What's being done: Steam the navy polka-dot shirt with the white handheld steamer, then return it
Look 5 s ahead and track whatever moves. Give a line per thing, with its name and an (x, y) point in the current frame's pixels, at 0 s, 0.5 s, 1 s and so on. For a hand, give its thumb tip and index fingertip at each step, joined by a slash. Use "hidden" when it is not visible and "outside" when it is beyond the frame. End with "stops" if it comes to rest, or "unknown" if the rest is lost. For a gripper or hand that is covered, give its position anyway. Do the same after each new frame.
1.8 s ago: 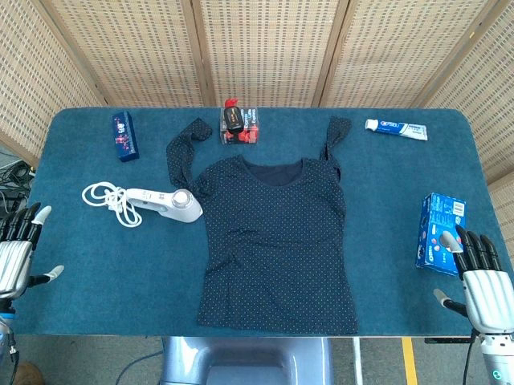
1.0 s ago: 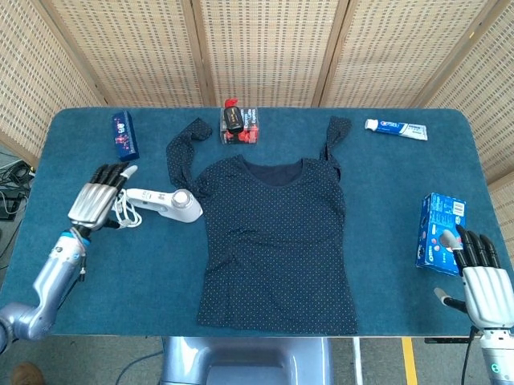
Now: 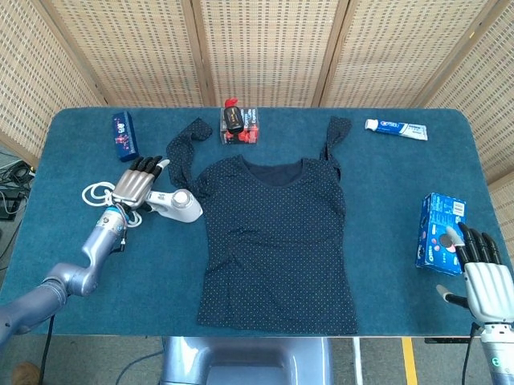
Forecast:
white handheld steamer: (157, 204) (158, 200) (160, 204) (162, 204) (189, 201) (224, 205) (252, 222) (264, 237) (264, 249) (260, 257) (254, 263)
left robot hand: (157, 208)/(169, 160) (161, 203)/(173, 160) (164, 210)/(168, 184) (166, 210)/(168, 186) (191, 207)/(194, 183) (226, 211)/(231, 189) (256, 228)/(264, 207) (267, 245)/(277, 226) (264, 257)/(277, 240) (258, 265)/(274, 250) (251, 271)/(268, 257)
right robot hand: (438, 286)/(447, 228) (436, 286)/(445, 229) (435, 287)/(444, 229) (434, 288)/(443, 230) (436, 287)/(446, 228) (442, 285)/(454, 227) (449, 284)/(465, 226) (453, 284)/(469, 225) (452, 285)/(468, 225) (450, 285)/(467, 226) (448, 286)/(464, 227)

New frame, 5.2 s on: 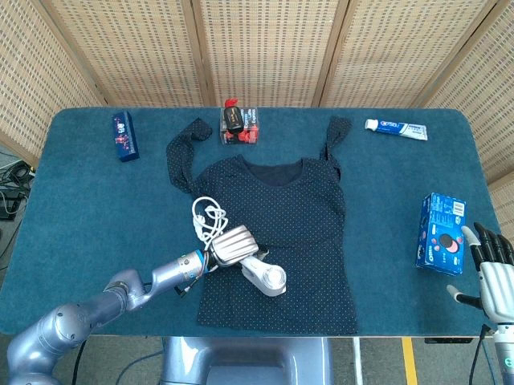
white handheld steamer: (248, 262) (245, 274) (240, 279) (227, 267) (231, 274) (234, 276) (221, 262) (234, 272) (250, 275) (243, 265) (239, 254)
left robot hand: (245, 269)/(263, 257) (242, 279)/(259, 269) (237, 285)/(255, 276) (223, 272)/(241, 259) (228, 279)/(247, 269) (233, 281)/(251, 271) (220, 267)/(237, 254) (234, 277)/(252, 266) (249, 282)/(268, 272) (243, 270)/(261, 258) (239, 260)/(255, 245)

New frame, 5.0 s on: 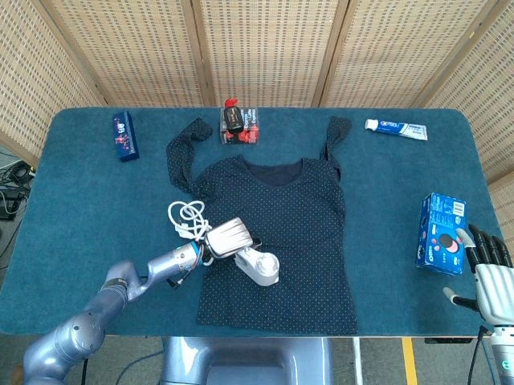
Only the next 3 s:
white handheld steamer: (239, 254) (247, 270) (239, 256) (213, 231) (168, 197) (134, 194) (136, 207)
left robot hand: (239, 260)/(255, 245) (249, 276)/(267, 265) (239, 262)/(255, 248) (213, 237)/(226, 221) (167, 203)/(174, 183) (137, 199)/(141, 173) (140, 214)/(150, 169)
right robot hand: (444, 288)/(458, 229) (444, 288)/(458, 229) (443, 289)/(456, 229) (440, 291)/(451, 231) (435, 294)/(443, 234) (429, 296)/(436, 236) (427, 299)/(434, 238)

